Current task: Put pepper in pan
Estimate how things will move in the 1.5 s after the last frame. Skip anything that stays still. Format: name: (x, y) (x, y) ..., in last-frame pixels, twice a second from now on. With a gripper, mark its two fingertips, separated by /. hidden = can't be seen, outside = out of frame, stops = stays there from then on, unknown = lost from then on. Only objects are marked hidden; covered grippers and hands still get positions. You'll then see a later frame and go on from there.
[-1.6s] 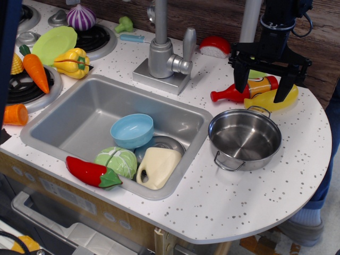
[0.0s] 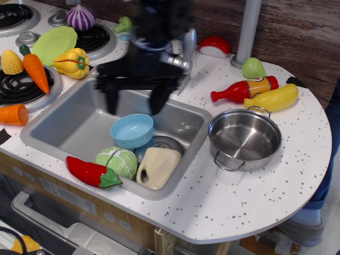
red chili pepper with green stem: (92, 173) (92, 173) (93, 175) (106, 178)
black robot gripper: (112, 114)/(155, 114) (78, 153)/(122, 143) (73, 187)/(113, 169) (92, 192)/(121, 177)

